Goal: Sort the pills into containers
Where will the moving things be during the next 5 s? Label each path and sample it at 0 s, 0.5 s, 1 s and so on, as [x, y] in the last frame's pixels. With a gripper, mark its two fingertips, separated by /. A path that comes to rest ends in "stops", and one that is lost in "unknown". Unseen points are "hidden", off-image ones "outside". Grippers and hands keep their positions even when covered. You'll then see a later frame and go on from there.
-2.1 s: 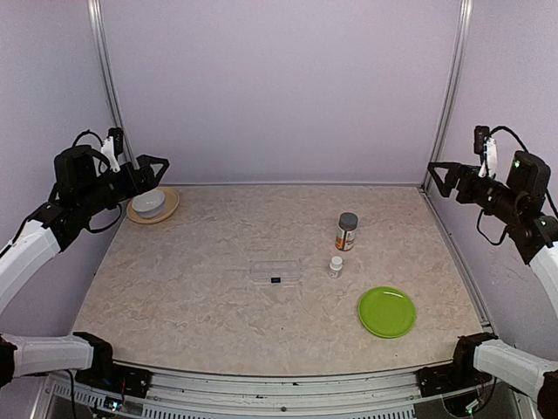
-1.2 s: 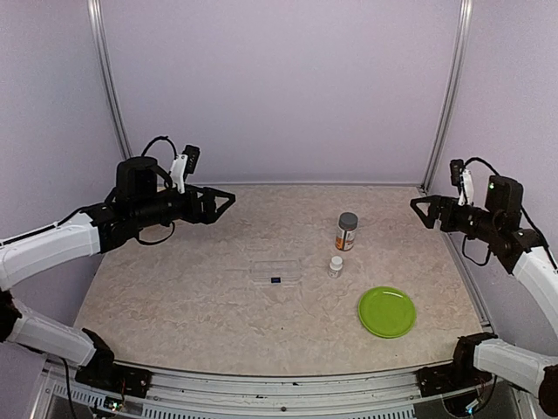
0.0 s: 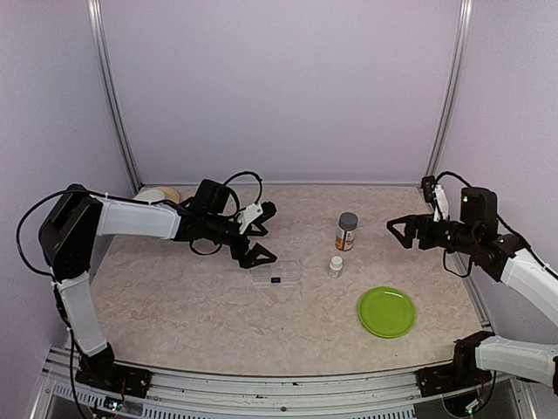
clear plastic pill organizer box: [276, 271] [276, 271] [277, 271] [278, 269] [280, 268] [292, 267] [301, 270] [302, 279] [299, 280] stops
robot's left gripper: [266, 234]/[275, 260] [265, 254]/[270, 279] [262, 261]/[267, 284] [263, 263]/[267, 281] [265, 262]/[270, 279] [274, 260]/[279, 280] [287, 259]/[292, 284] [287, 269]/[289, 296] [286, 268]/[287, 296] [286, 268]/[286, 295] [284, 262]/[286, 302]
robot's right gripper: [388, 225]/[411, 222] [385, 228]/[408, 224] [380, 232]/[403, 227] [379, 232]/[403, 228] [377, 234]/[399, 229] [359, 247]/[377, 239] [338, 247]/[351, 243] [321, 266]/[329, 264] [317, 276]/[322, 277] [317, 276]/[320, 277] [315, 274]/[316, 276]

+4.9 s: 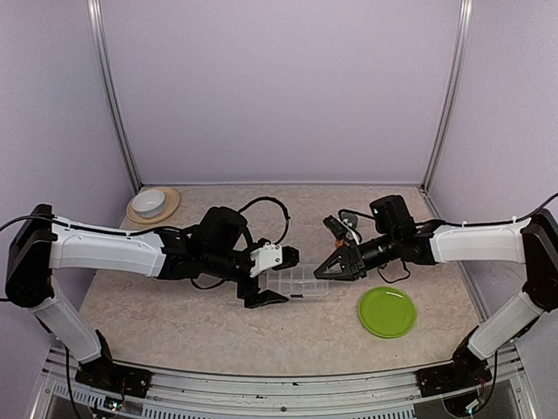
clear plastic pill organizer box: [296, 281] [298, 263] [306, 239] [312, 223] [313, 223] [315, 223] [314, 222] [314, 221] [316, 221] [341, 204] [329, 203]
robot's left gripper: [284, 264]/[286, 301] [277, 242]/[286, 278] [283, 234]/[290, 257] [291, 241]/[296, 244] [306, 233]/[307, 232] [309, 237]/[309, 235] [308, 235]/[308, 234] [307, 236]/[307, 235] [309, 237]/[309, 234] [313, 240]/[310, 235] [308, 233]/[301, 228]
robot's right gripper: [315, 275]/[317, 277] [317, 255]/[318, 256] [332, 233]/[333, 233] [334, 224]/[336, 225] [336, 226]/[337, 226] [337, 226]/[338, 226] [337, 224]/[339, 224] [337, 224]/[339, 224] [340, 224]/[342, 224] [357, 210]/[360, 211] [354, 202]/[356, 205]

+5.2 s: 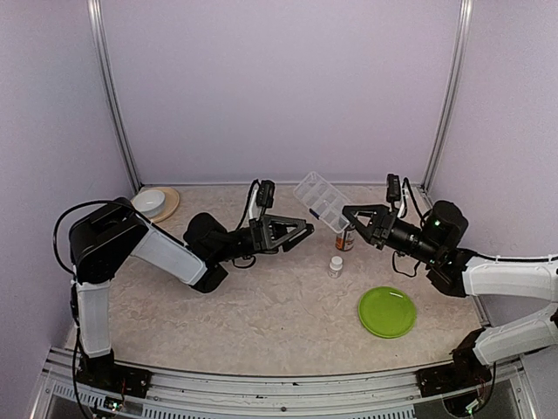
clear plastic pill organizer box: [323, 203] [317, 207] [319, 209] [320, 209] [322, 208] [325, 209] [329, 213] [334, 215] [334, 218] [316, 225] [300, 232]
robot's left gripper: [312, 228]/[304, 224] [311, 224]/[304, 220] [311, 225]/[304, 222] [312, 225]/[304, 223] [315, 226]/[309, 228] [319, 229]/[314, 231] [320, 230]/[316, 232] [315, 210]/[300, 222] [294, 215]/[282, 222] [260, 208]/[273, 224] [247, 227]/[272, 262]
robot's right gripper: [344, 210]/[344, 213] [339, 215]/[338, 218] [339, 219]/[339, 222] [342, 218]/[341, 221] [344, 216]/[343, 220] [350, 219]/[348, 222] [349, 221]/[348, 225] [359, 234]/[360, 239] [353, 220]/[355, 224] [338, 225]/[340, 228] [316, 232]/[319, 236]

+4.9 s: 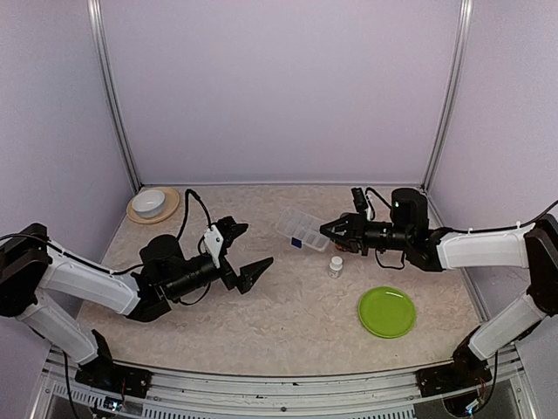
clear plastic pill organizer box: [303, 230] [293, 237] [285, 245] [281, 245] [279, 245] [278, 254] [277, 266] [275, 264] [274, 258] stops
robot's left gripper: [247, 226]/[272, 259] [245, 230]/[269, 265] [250, 234]/[271, 270] [256, 233]/[275, 266] [256, 236]/[272, 264] [259, 236]/[274, 262] [238, 216]/[264, 245] [250, 251]/[269, 287] [256, 256]/[267, 282] [257, 253]/[266, 272] [256, 257]/[265, 275]
robot's right gripper: [321, 230]/[323, 234] [309, 235]/[312, 239] [300, 242]/[303, 246] [295, 245]/[298, 248] [294, 244]/[298, 247] [294, 252]/[298, 255] [292, 257]/[296, 261] [290, 260]/[293, 264] [289, 253]/[292, 257] stops

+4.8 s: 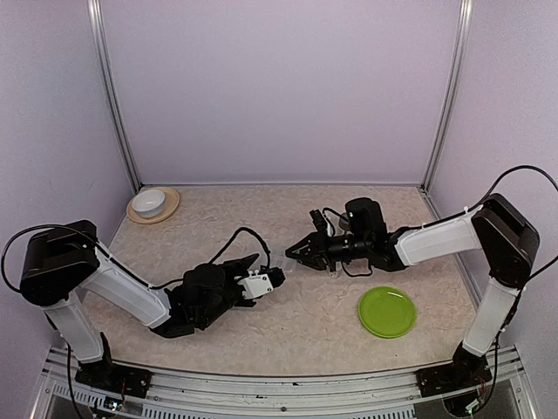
clear plastic pill organizer box: [273, 258] [274, 259] [274, 262] [274, 264] [274, 265] [274, 265] [272, 268] [275, 270] [280, 275] [285, 273] [287, 270]
robot's left gripper: [257, 255]/[265, 274] [257, 255]/[265, 274] [265, 265]/[270, 278] [268, 270]/[270, 276] [268, 271]/[269, 275] [268, 274]/[268, 276] [265, 275]/[266, 276] [264, 270]/[265, 272] [269, 261]/[270, 263] [271, 260]/[271, 262] [273, 249]/[274, 251]
robot's right gripper: [287, 254]/[290, 258] [288, 256]/[291, 259] [288, 258]/[291, 262] [288, 258]/[291, 262] [288, 259]/[291, 263] [288, 261]/[291, 265] [283, 260]/[288, 265] [281, 258]/[293, 267] [285, 247]/[301, 254] [287, 245]/[307, 251] [298, 245]/[318, 249]

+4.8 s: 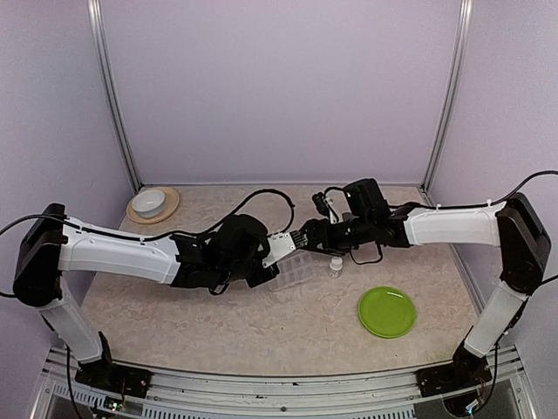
clear plastic pill organizer box: [289, 270] [285, 269] [281, 269] [277, 269] [275, 269] [273, 271] [271, 273] [270, 272] stops
robot's left gripper: [274, 253]/[275, 255] [270, 249]/[271, 250] [271, 249]/[272, 250] [271, 252]/[272, 253] [272, 252]/[273, 253] [271, 251]/[275, 258] [264, 238]/[275, 256] [240, 246]/[254, 263] [239, 248]/[253, 264] [239, 247]/[254, 266] [239, 243]/[255, 260]
robot's right gripper: [291, 243]/[312, 247] [309, 242]/[323, 242] [292, 258]/[303, 257] [286, 264]/[295, 263] [284, 266]/[294, 266] [281, 266]/[291, 266] [280, 268]/[291, 268] [278, 264]/[290, 263] [275, 268]/[287, 268] stops

